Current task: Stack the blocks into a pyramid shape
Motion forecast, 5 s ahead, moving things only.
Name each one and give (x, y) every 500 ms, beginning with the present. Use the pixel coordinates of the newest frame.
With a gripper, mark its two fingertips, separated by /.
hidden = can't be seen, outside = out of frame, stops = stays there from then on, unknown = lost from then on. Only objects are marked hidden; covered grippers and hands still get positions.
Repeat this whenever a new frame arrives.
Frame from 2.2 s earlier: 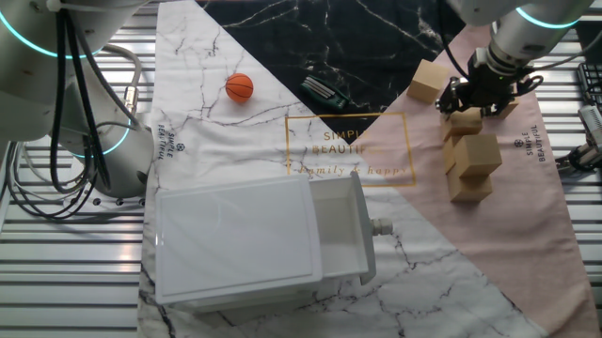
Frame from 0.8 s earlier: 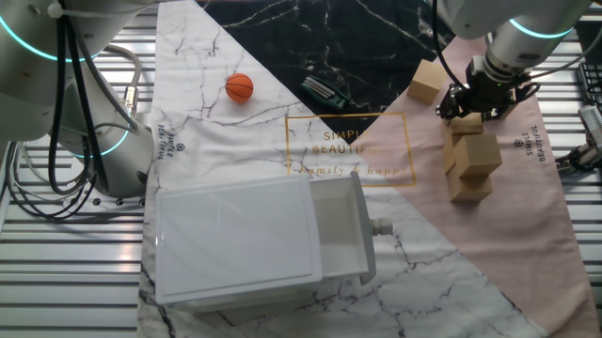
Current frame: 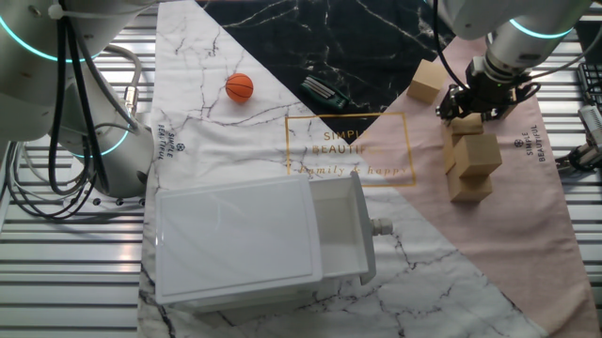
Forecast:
gripper: (446, 127)/(474, 127) (445, 127)/(473, 128) (445, 128)/(473, 128) (445, 128)/(473, 128) (445, 128)/(473, 128) (445, 128)/(473, 129) (444, 129)/(472, 130) (440, 128)/(477, 129) (440, 120)/(477, 122) (446, 102)/(484, 105) (459, 93)/(497, 101)

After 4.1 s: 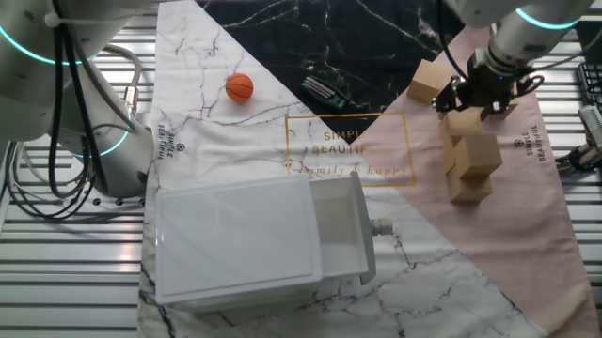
gripper: (439, 118)/(477, 120) (450, 97)/(488, 101) (460, 93)/(498, 103) (465, 89)/(498, 111) (473, 86)/(493, 117) (479, 89)/(489, 122) (483, 95)/(490, 127) (482, 90)/(489, 123) (479, 82)/(486, 114) (479, 82)/(486, 114) (482, 91)/(484, 108)

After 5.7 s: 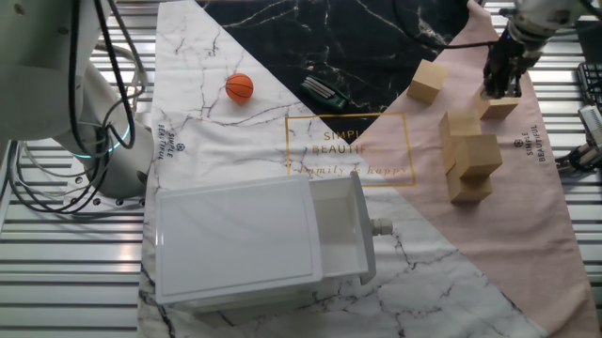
gripper: (483, 100)/(483, 100) (480, 97)/(481, 104) (482, 88)/(486, 111) (480, 87)/(485, 112) (479, 87)/(484, 111) (482, 87)/(486, 111) (482, 82)/(487, 107) (487, 84)/(492, 109) (500, 84)/(505, 108) (497, 80)/(502, 104) (498, 79)/(503, 103)

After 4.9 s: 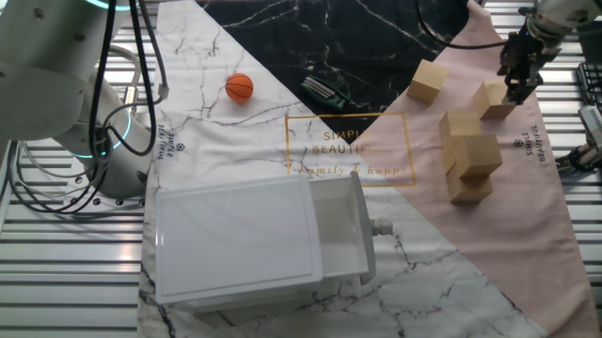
wooden cube block: (495, 100) (495, 100) (495, 100) (495, 100) (495, 100) (495, 100) (494, 100) (494, 100) (493, 97) (491, 94) (488, 89)
gripper: (499, 80)/(503, 103) (498, 80)/(503, 104) (500, 77)/(507, 111) (501, 78)/(509, 115) (501, 84)/(508, 115) (497, 88)/(504, 119) (495, 87)/(500, 117) (496, 88)/(499, 116) (496, 91)/(499, 114) (494, 88)/(497, 111) (489, 81)/(492, 105)

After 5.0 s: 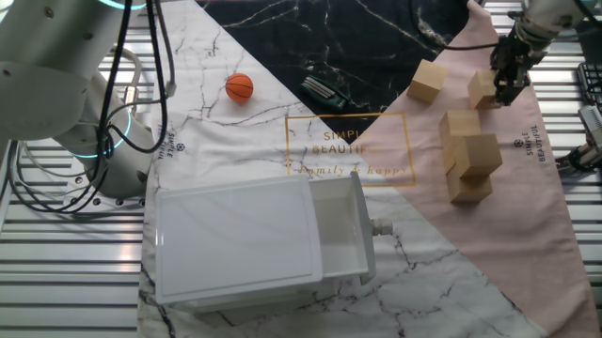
wooden cube block: (488, 89) (485, 86) (485, 86) (484, 86) (484, 85) (480, 80) (486, 77) stops
gripper: (489, 81)/(492, 105) (485, 78)/(489, 102) (486, 78)/(490, 102) (485, 78)/(489, 101) (485, 77)/(489, 101) (481, 70)/(485, 94) (490, 66)/(495, 91) stops

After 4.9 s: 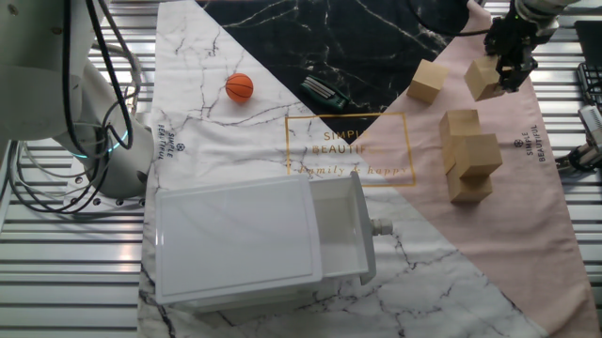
wooden cube block: (485, 79) (487, 72) (481, 67) (475, 61) (469, 55) (470, 57) (471, 59) (470, 61) (463, 68) (459, 73) (459, 76)
gripper: (485, 68)/(495, 92) (488, 61)/(496, 85) (482, 55)/(491, 80) (475, 49)/(488, 72) (463, 48)/(482, 69) (458, 50)/(482, 66) (456, 52)/(483, 65) (452, 59)/(480, 67) (443, 68)/(472, 74) (440, 73)/(469, 78) (440, 76)/(470, 76)

